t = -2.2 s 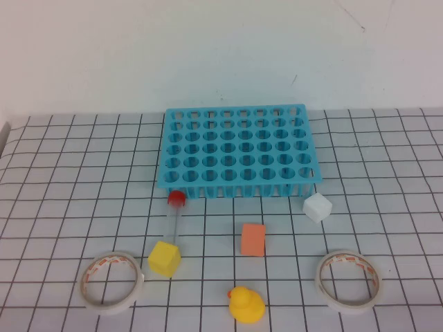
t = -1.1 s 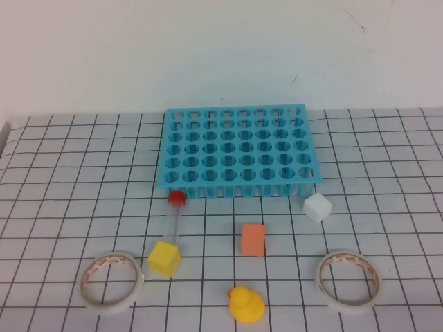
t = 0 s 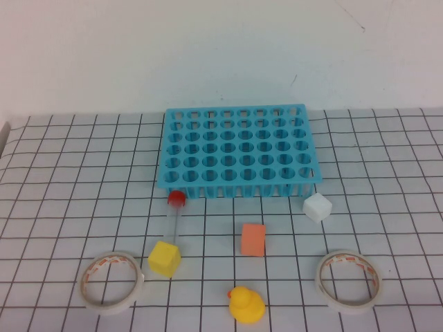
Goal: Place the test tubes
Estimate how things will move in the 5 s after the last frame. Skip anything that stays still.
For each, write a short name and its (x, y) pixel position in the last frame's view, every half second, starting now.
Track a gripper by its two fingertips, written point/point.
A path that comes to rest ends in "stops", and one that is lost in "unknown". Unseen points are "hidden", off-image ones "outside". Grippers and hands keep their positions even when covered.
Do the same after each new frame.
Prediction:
clear test tube with red cap: (174, 217) (174, 217) (174, 217) (174, 217) (174, 217) (174, 217) (176, 217) (179, 218) (182, 219) (187, 216) (190, 209)
left gripper: outside outside outside outside (126, 181)/(101, 174) (182, 225)/(161, 212) (178, 243)/(160, 231) (179, 245)/(163, 234) (180, 247)/(166, 237) (181, 244)/(169, 235) (183, 240)/(171, 229)

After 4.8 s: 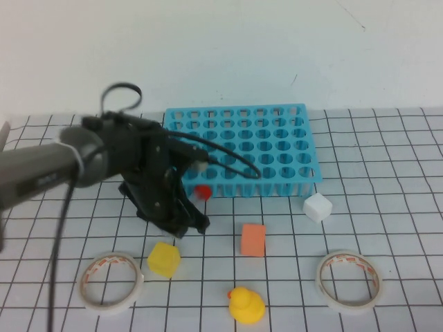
clear test tube with red cap: (190, 211) (189, 207) (251, 212) (277, 203) (269, 143) (278, 154) (278, 151) (281, 139) (296, 119) (302, 111) (302, 111)
left gripper: (181, 237)/(171, 229) (186, 243)/(172, 230) (251, 248)/(234, 225) (276, 241)/(258, 215) (271, 183)/(252, 160) (280, 194)/(262, 172) (277, 192)/(257, 169) (248, 189)/(223, 165) (150, 211)/(141, 196) outside outside
right gripper: outside outside outside (336, 185)/(340, 158) (286, 152)/(288, 122) (257, 138)/(264, 110) (259, 127)/(266, 108) (264, 116)/(273, 96) (273, 102)/(286, 81) (276, 96)/(292, 74) (277, 95)/(292, 74)

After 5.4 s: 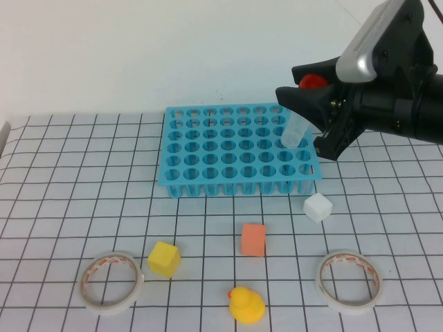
clear test tube with red cap: (302, 111) (310, 100) (260, 98) (205, 98) (186, 106) (168, 116) (166, 125) (171, 127) (171, 131) (171, 137) (172, 140)
right gripper: (277, 95)/(293, 73) (296, 83)/(300, 64) (245, 80)/(253, 63) (185, 81)/(201, 66) (163, 89)/(182, 77) (144, 101)/(166, 91) (142, 111)/(165, 101) (149, 113)/(171, 103) (150, 118)/(172, 108) (151, 126)/(174, 117) (148, 103)/(176, 93)

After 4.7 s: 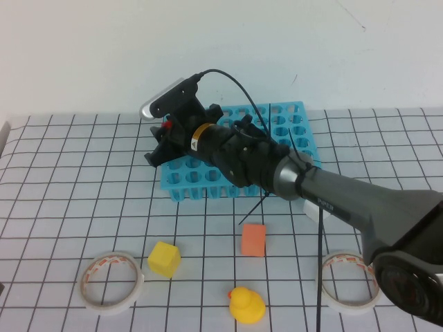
right gripper: (152, 131)/(174, 121) (146, 85)/(177, 75) (190, 63)/(225, 52) (313, 93)/(343, 84) outside outside outside outside outside outside outside

